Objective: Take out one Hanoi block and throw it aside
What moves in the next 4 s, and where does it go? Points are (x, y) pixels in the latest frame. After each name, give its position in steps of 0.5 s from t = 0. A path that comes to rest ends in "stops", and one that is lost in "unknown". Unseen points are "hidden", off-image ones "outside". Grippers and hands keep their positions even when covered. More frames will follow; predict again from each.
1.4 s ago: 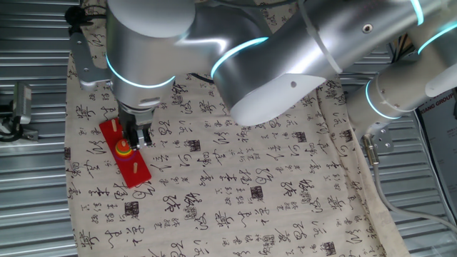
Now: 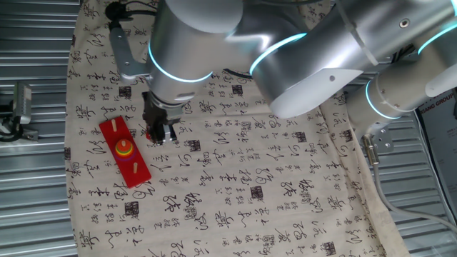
small red ring: (151, 134) (155, 134) (154, 135) (154, 135) (155, 134) (157, 143) (158, 151) stops

